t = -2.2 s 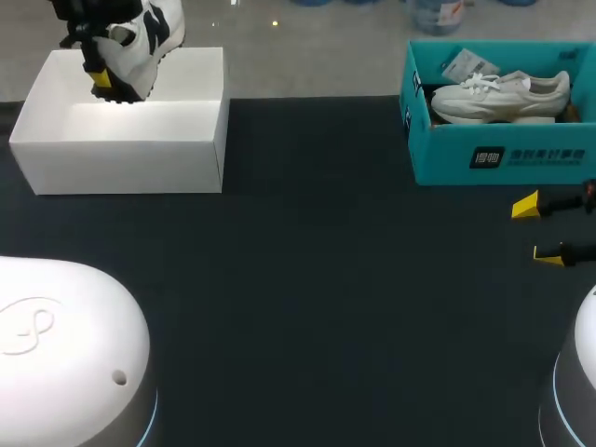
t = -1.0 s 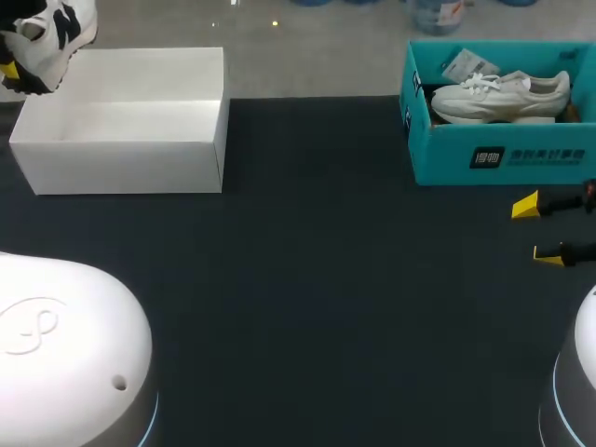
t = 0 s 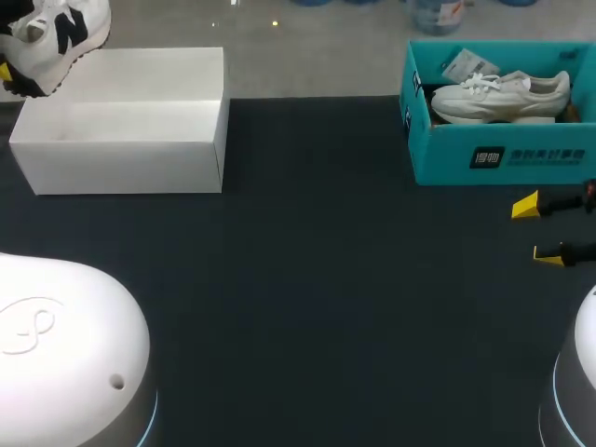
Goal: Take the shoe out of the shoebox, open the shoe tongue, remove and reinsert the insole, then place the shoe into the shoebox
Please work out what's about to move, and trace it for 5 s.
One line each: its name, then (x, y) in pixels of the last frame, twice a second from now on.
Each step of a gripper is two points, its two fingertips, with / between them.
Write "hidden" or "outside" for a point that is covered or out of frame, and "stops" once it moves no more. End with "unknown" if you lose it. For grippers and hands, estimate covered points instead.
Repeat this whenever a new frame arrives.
white sneaker with black logo: (55, 40) (64, 46) (75, 60) (85, 73) (98, 76) (107, 82) (115, 105) (120, 126) (125, 140) (128, 144) (128, 144)
robot's left gripper: (11, 74)/(6, 78) outside outside (2, 72)/outside (20, 73)/(12, 71) (35, 84)/(27, 84) (44, 106)/(36, 105) (52, 131)/(45, 131) (60, 149)/(53, 148) (73, 145)/(51, 143) (77, 100)/(33, 103)

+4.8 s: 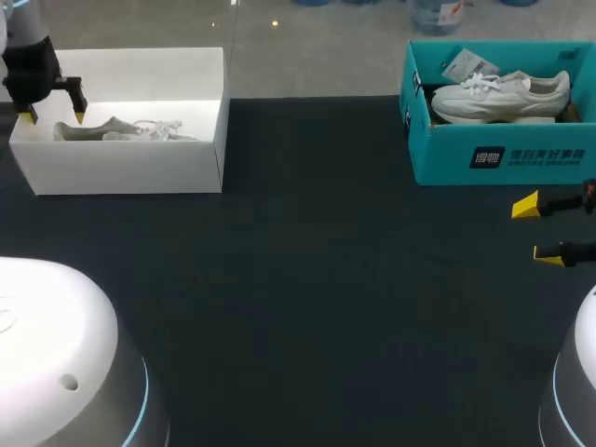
robot's left gripper: (79, 122)/(39, 123) (74, 77)/(28, 85) (72, 72)/(26, 80) stops
robot's right gripper: (513, 215)/(533, 251) (513, 215)/(533, 251) (566, 164)/outside (583, 110)/outside (579, 100)/outside (576, 76)/outside (569, 66)/outside (561, 59)/outside (558, 55)/outside (551, 61)/(594, 63) (549, 83)/(591, 89)

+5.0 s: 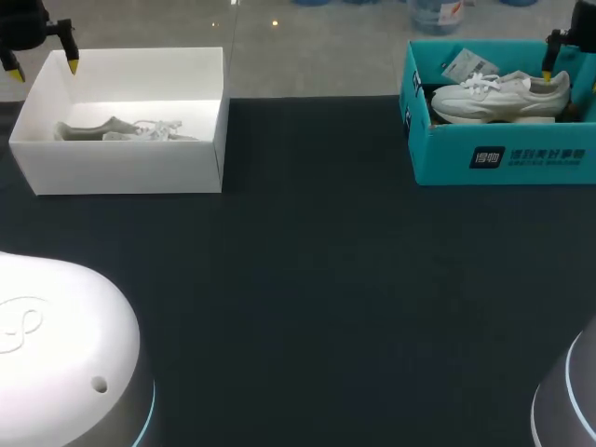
white sneaker: (502, 100) (502, 100) (502, 100) (502, 101) (504, 109) (513, 88) (520, 52) (520, 31) (507, 34) (487, 53) (467, 72)
robot's right gripper: (549, 83)/(591, 89) (546, 91)/(587, 97) (542, 98)/(582, 103) (551, 108)/(570, 109) (561, 110)/(567, 111) (573, 89)/(580, 90) (584, 46)/(591, 46) (589, 14)/outside (590, 10)/outside (574, 25)/(582, 25) (546, 63)/(553, 62)

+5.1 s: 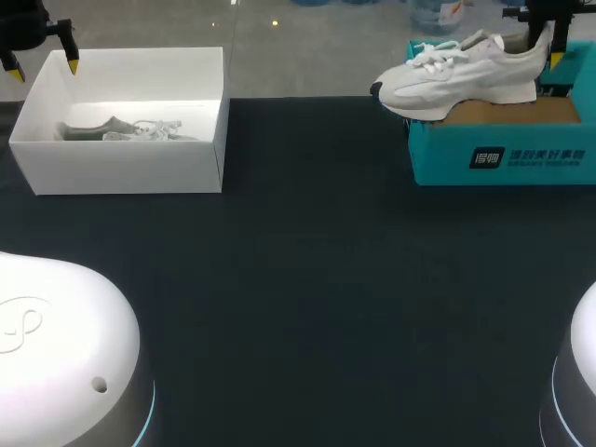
white sneaker: (463, 75) (429, 112) (398, 158) (377, 183) (371, 193) (344, 236) (322, 275) (313, 305) (311, 320) stops
robot's right gripper: (540, 67)/(548, 67) (509, 98)/(517, 98) (485, 147)/(494, 147) (471, 157)/(480, 157) (463, 171)/(471, 171) (431, 226)/(440, 226) (418, 252)/(426, 253) (400, 287)/(408, 287) (387, 302)/(398, 302) (356, 275)/(406, 273) (376, 255)/(428, 239)

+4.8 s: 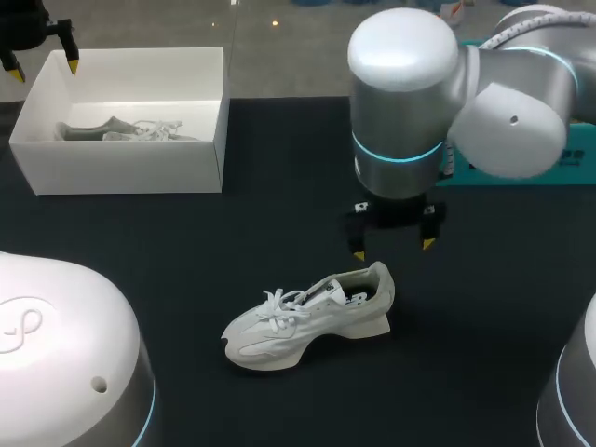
robot's right gripper: (364, 256)/(418, 246) (391, 252)/(441, 238) (400, 275)/(434, 243) (416, 286)/(425, 241) (438, 293)/(427, 244) (467, 299)/(458, 250) (477, 315)/(469, 267) (464, 314)/(463, 269) (463, 317)/(462, 270) (456, 320)/(452, 274) (435, 312)/(427, 269)

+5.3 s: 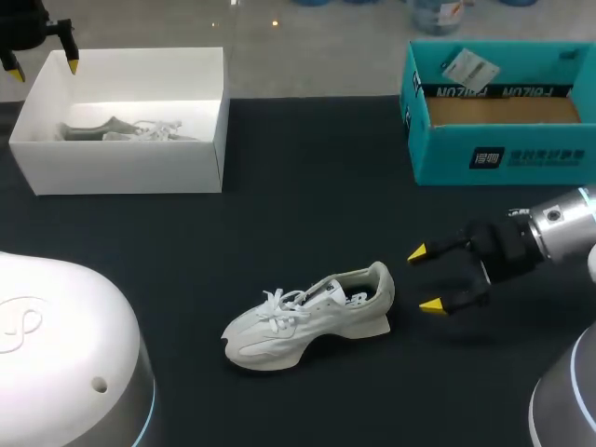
white sneaker: (310, 318) (310, 318) (310, 318) (310, 318) (309, 318) (311, 314) (319, 312) (324, 314) stops
robot's right gripper: (421, 308)/(411, 266) (396, 313)/(383, 273) (384, 318)/(368, 278) (373, 322)/(358, 283) (367, 328)/(353, 291) (365, 324)/(355, 289) (380, 330)/(378, 292) (379, 339)/(380, 302) stops

